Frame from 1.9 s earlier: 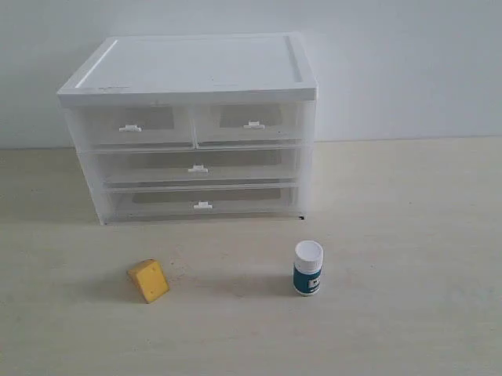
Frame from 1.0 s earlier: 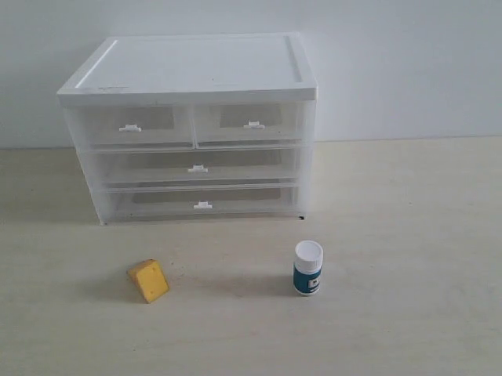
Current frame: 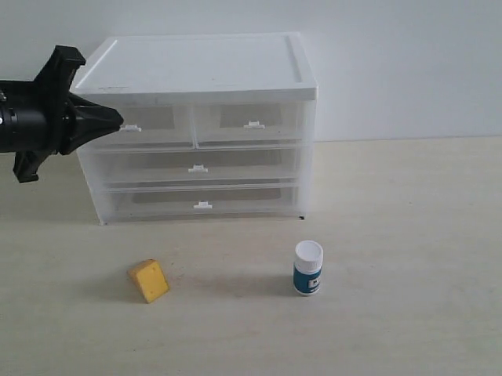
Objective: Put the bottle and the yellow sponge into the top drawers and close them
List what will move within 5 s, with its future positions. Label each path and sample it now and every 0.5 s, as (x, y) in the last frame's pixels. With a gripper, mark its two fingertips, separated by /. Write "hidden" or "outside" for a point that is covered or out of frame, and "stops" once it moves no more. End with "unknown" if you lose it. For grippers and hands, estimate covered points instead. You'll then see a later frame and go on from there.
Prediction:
robot's left gripper: (120, 121)/(121, 119) (117, 139)/(118, 136) (124, 119)/(125, 116) (124, 119)/(124, 117) (123, 120)/(124, 117) (110, 126)/(111, 124) stops
robot's right gripper: outside outside outside outside outside outside outside (389, 152)/(389, 152) (283, 129)/(283, 129) (260, 133)/(260, 134) (250, 108)/(255, 135)

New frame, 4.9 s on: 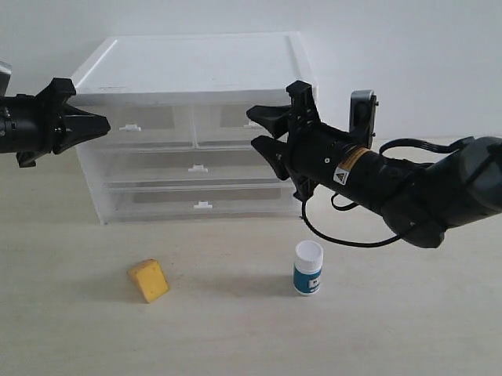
small clear plastic drawer: (249, 121) (249, 121) (249, 121) (243, 124) (242, 135) (240, 142) (239, 147) stops
robot's right gripper: (250, 109)/(254, 137) (245, 117)/(249, 143) (247, 117)/(249, 128) (235, 129)/(235, 129) (233, 145)/(233, 146) (231, 162)/(231, 162) (202, 176)/(202, 177) (192, 131)/(192, 131) (301, 110)/(328, 118) (300, 126)/(326, 131) (308, 124)/(335, 127)

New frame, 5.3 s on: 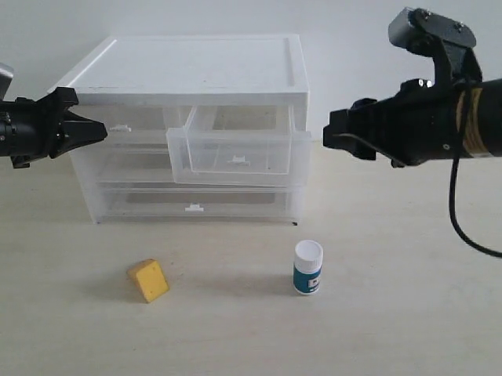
white bottle with teal label: (307, 268) (306, 268) (305, 267) (304, 267) (306, 266) (311, 259) (331, 209) (333, 108) (274, 84) (248, 128) (227, 148)
robot's right gripper: (318, 134)/(347, 137) (299, 255)/(327, 242) (293, 251)/(319, 237) (287, 266)/(312, 252) (288, 264)/(310, 252) (291, 262)/(312, 252) (316, 210)/(342, 200) (328, 72)/(358, 75) (255, 59)/(279, 70) (234, 68)/(257, 80) (230, 60)/(265, 78)

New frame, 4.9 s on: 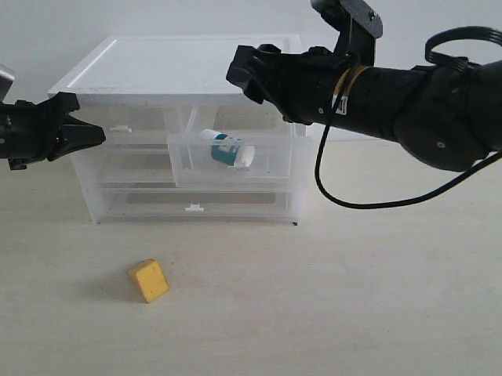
white bottle with teal label: (227, 148) (227, 148) (227, 148) (237, 128) (243, 116) stops
small clear plastic drawer: (239, 150) (239, 150) (239, 150) (245, 132) (248, 121) stops
robot's left gripper: (104, 137)/(105, 136) (104, 137)/(105, 136) (104, 137)/(105, 136) (104, 137)/(105, 136) (103, 136)/(105, 134) (112, 131)/(113, 130) (100, 153)/(101, 151) (65, 132)/(67, 131) (66, 134)/(68, 133) (116, 168)/(123, 151) (123, 148)/(131, 125)
robot's right gripper: (230, 69)/(264, 87) (249, 149)/(253, 149) (255, 160)/(261, 161) (245, 127)/(250, 127) (253, 124)/(259, 124) (233, 151)/(239, 151) (236, 186)/(241, 185) (234, 192)/(240, 192) (250, 188)/(256, 187) (274, 176)/(280, 174) (265, 172)/(270, 170)

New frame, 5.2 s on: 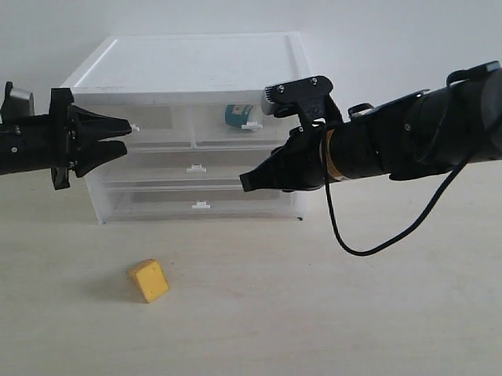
white plastic drawer cabinet: (190, 127) (190, 127) (190, 127) (190, 127) (190, 127) (188, 128) (187, 129) (184, 132) (180, 135) (177, 133) (174, 132)
small clear plastic drawer: (248, 121) (248, 121) (248, 121) (248, 121) (248, 121) (248, 121) (247, 121) (246, 122) (245, 124) (241, 123) (238, 122)
small clear plastic drawer: (133, 124) (133, 124) (133, 124) (133, 124) (133, 124) (130, 129) (126, 134) (123, 142) (121, 150) (119, 149) (117, 149)
robot's left gripper: (130, 149)/(135, 126) (131, 136)/(133, 113) (136, 144)/(138, 122) (137, 134)/(137, 129) (137, 134)/(137, 129) (137, 134)/(137, 130) (128, 143)/(129, 139) (124, 165)/(125, 161) (123, 172)/(124, 167) (124, 173)/(125, 169) (119, 169)/(120, 165)
robot's right gripper: (262, 176)/(267, 174) (261, 174)/(267, 172) (261, 174)/(267, 172) (261, 186)/(266, 184) (263, 150)/(269, 148) (257, 139)/(263, 137) (255, 145)/(260, 143) (247, 144)/(252, 142) (226, 143)/(231, 143) (212, 125)/(217, 125) (203, 108)/(208, 109)

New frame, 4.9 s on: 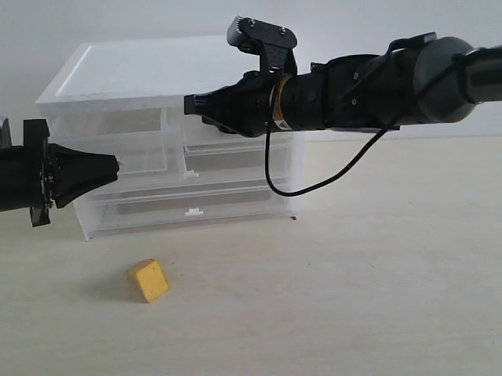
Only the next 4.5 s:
yellow sponge: (149, 280) (149, 280) (149, 280) (149, 280) (149, 280) (149, 280) (149, 280) (148, 281) (147, 282) (127, 294)
small clear plastic drawer: (118, 149) (112, 150) (100, 155) (95, 159) stops
robot's left gripper: (123, 171)/(123, 167) (117, 175)/(118, 171) (100, 182)/(101, 179) (99, 197)/(106, 169) (97, 202)/(105, 174) (80, 226)/(88, 197) (33, 266)/(53, 243) (18, 267)/(41, 245) stops
robot's right gripper: (206, 108)/(211, 109) (187, 108)/(193, 109) (185, 111)/(191, 111) (173, 111)/(203, 116) (194, 129)/(224, 133) (205, 190)/(234, 190) (154, 277)/(187, 256) (133, 290)/(166, 273) (121, 281)/(153, 264) (137, 289)/(158, 276)

